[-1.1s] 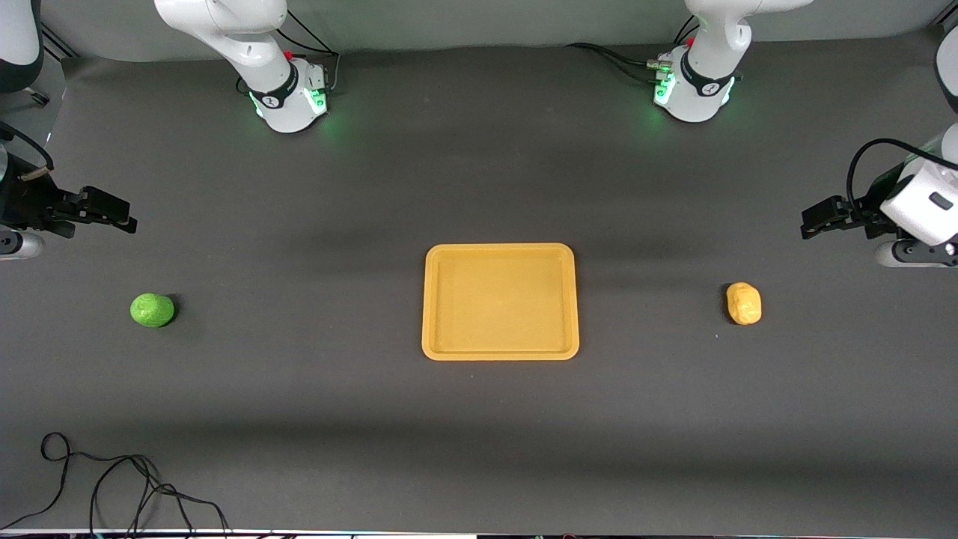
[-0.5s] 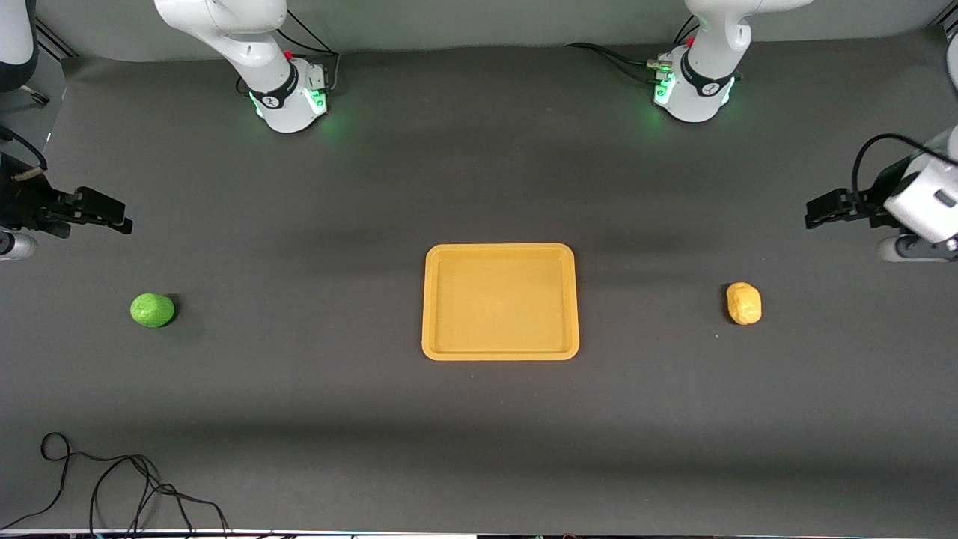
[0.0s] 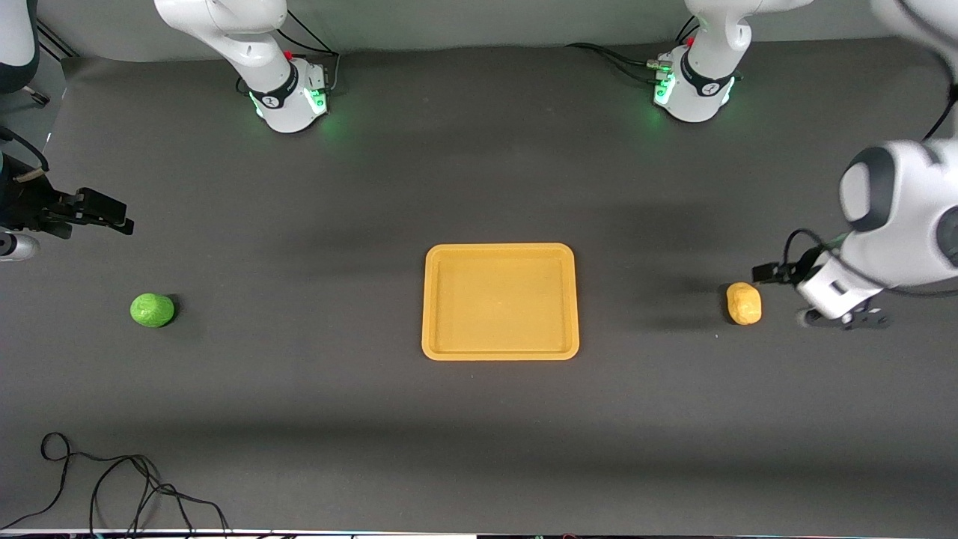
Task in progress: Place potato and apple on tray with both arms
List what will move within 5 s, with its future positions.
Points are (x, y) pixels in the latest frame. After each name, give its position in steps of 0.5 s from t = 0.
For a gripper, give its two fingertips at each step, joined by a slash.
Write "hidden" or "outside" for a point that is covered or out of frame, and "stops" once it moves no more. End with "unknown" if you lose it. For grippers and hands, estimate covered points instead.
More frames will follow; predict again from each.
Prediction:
yellow potato: (744, 302) (743, 302) (748, 302) (722, 301) hidden hidden hidden (558, 293) stops
green apple: (151, 310) (151, 310) (151, 310) (151, 310) (151, 310) (151, 310) (151, 310) (151, 310) (151, 310) (130, 312) (62, 291)
robot's left gripper: (758, 279)/(803, 279) (727, 304)/(767, 305) (743, 299)/(768, 301) (723, 302)/(749, 299) (580, 284)/(607, 280) (542, 282)/(566, 278) (537, 291)/(576, 285) (594, 300)/(640, 292) (773, 262)/(832, 259) (792, 254)/(853, 256) (796, 254)/(857, 256)
robot's right gripper: (72, 233)/(129, 229) (73, 233)/(130, 229) (75, 234)/(132, 231) (75, 234)/(132, 231) (64, 237)/(120, 233) outside/(28, 240) (34, 283)/(83, 279) (100, 309)/(138, 305) (126, 315)/(162, 311) (128, 328)/(155, 323) (23, 294)/(62, 286)

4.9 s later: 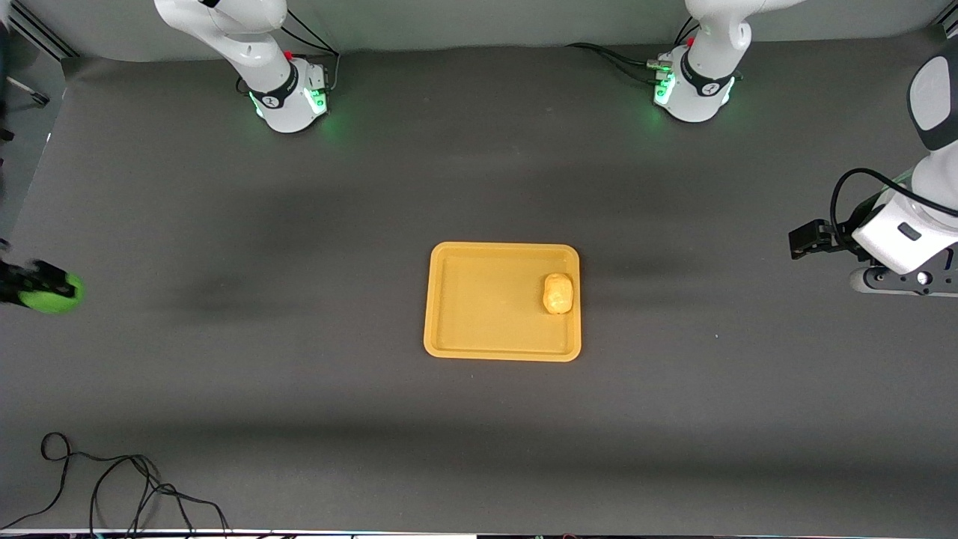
green apple: (51, 292) (126, 283) hidden hidden hidden (503, 301) (498, 308) stops
robot's right gripper: (38, 302)/(74, 294) (103, 293)/(145, 285) (337, 257)/(377, 256) (475, 235)/(511, 238) (489, 290)/(520, 293) (484, 308)/(513, 311) (472, 312)/(512, 318) (438, 270)/(487, 280) (298, 223)/(356, 232) (128, 230)/(182, 235) (75, 231)/(127, 236)

